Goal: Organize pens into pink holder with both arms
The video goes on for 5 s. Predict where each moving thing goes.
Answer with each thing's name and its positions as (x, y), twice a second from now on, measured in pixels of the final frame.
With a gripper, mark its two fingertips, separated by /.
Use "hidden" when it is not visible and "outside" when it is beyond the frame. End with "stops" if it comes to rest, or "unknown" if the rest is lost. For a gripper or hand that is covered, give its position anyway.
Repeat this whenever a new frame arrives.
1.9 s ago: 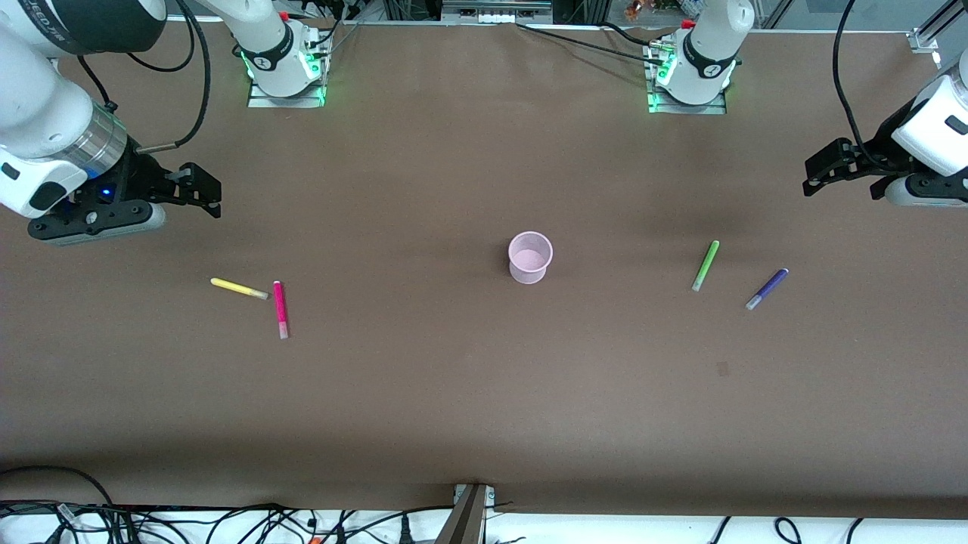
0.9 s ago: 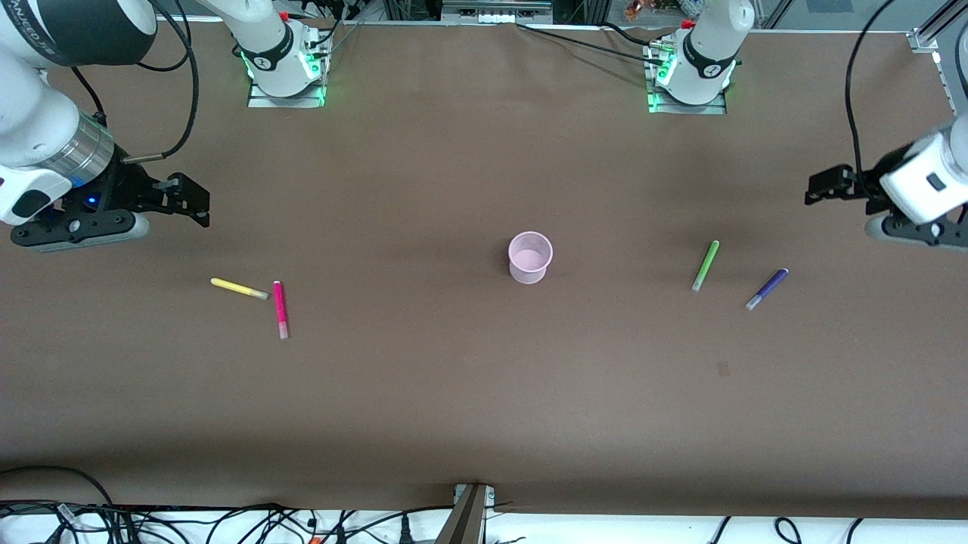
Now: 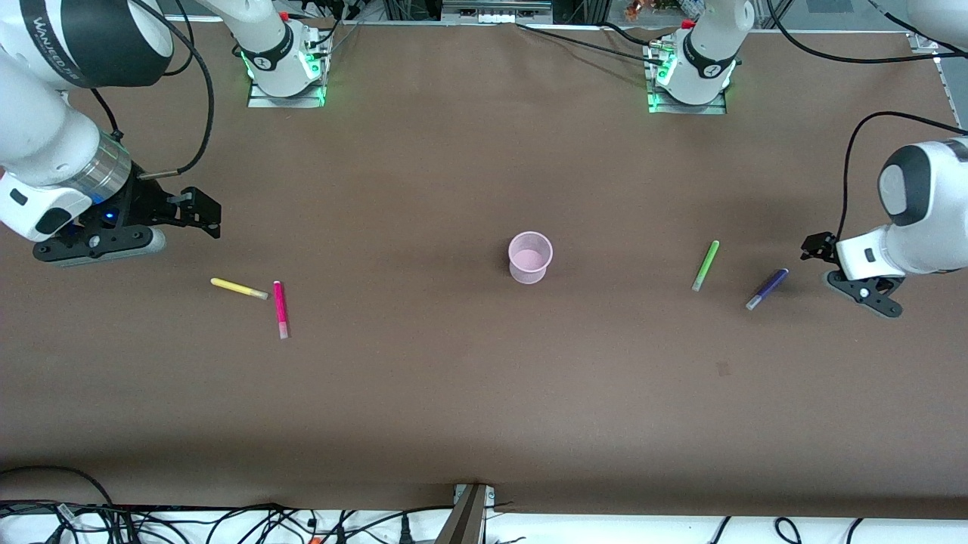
purple pen: (767, 289) (767, 289) (767, 289) (768, 290) (769, 291) (770, 291) (762, 295) (743, 298) (709, 283) (628, 267) (570, 236)
robot's left gripper: (805, 257)/(846, 280) (785, 261)/(821, 285) (767, 267)/(800, 291) (768, 274)/(786, 287) (770, 274)/(786, 287) (776, 276)/(782, 280) (788, 281)/(794, 287) (765, 279)/(771, 287) (728, 275)/(730, 284) (650, 258)/(649, 267) (579, 217)/(576, 224)
robot's right gripper: (156, 243)/(216, 235) (156, 237)/(216, 226) (179, 234)/(234, 222) (224, 257)/(271, 246) (254, 280)/(295, 271) (263, 289)/(301, 281) (266, 289)/(298, 283) (266, 288)/(293, 283) (272, 286)/(292, 283) stops

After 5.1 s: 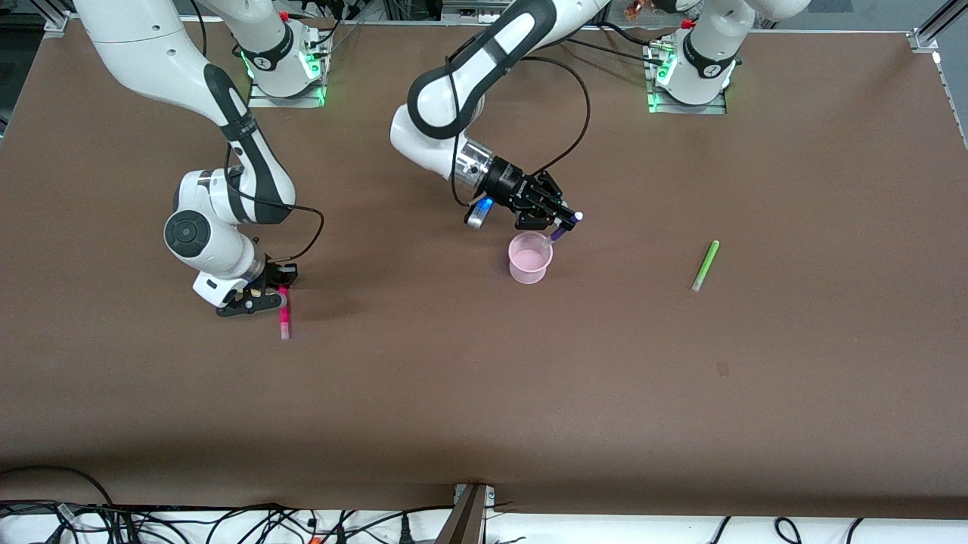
purple pen: (561, 231) (551, 236) (542, 250) (535, 257) stops
pink pen: (284, 310) (284, 310) (284, 310) (286, 310) (293, 305) (323, 289) (388, 262) (462, 235) (519, 224) (531, 227) (532, 237)
robot's left gripper: (577, 219)/(574, 226) (563, 221)/(560, 226) (560, 215)/(552, 229) (585, 217)/(583, 247) (634, 237)/(654, 272) (703, 267)/(746, 299) (763, 262)/(817, 281) (815, 219)/(877, 233) (832, 203)/(897, 203) (841, 197)/(904, 193) (836, 196)/(900, 192)
robot's right gripper: (278, 286)/(285, 285) (278, 287)/(285, 285) (278, 288)/(285, 286) (279, 287)/(286, 286) (289, 278)/(296, 277) (310, 262)/(317, 262) (387, 230)/(394, 232) (475, 199)/(481, 203) (533, 193)/(537, 199) (547, 196)/(551, 203) (552, 207)/(555, 214)

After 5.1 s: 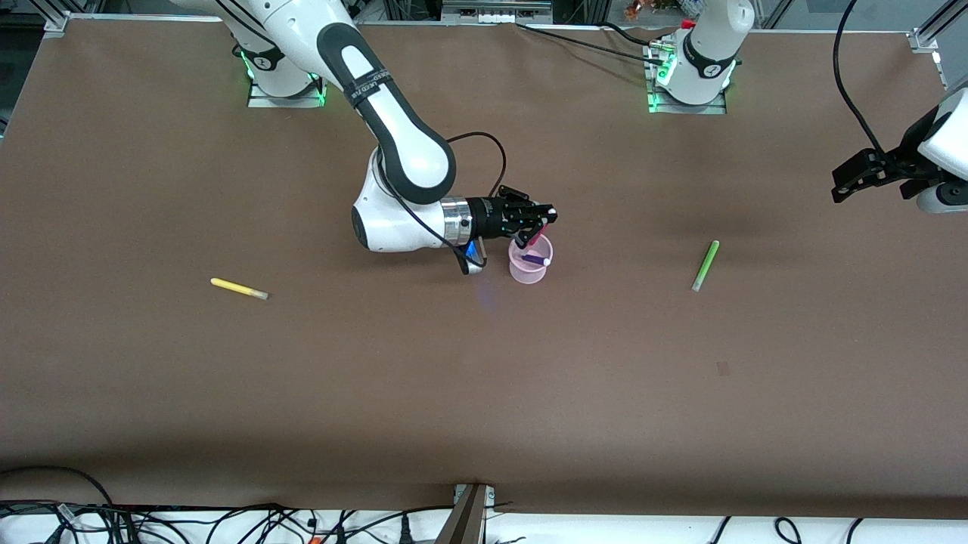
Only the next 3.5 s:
robot's right gripper: (552, 209)/(555, 216) (548, 213)/(554, 224) (534, 208)/(553, 240) (493, 239)/(523, 259) (378, 262)/(420, 271) (252, 233)/(306, 230) (179, 205)/(236, 198) (168, 204)/(226, 195)

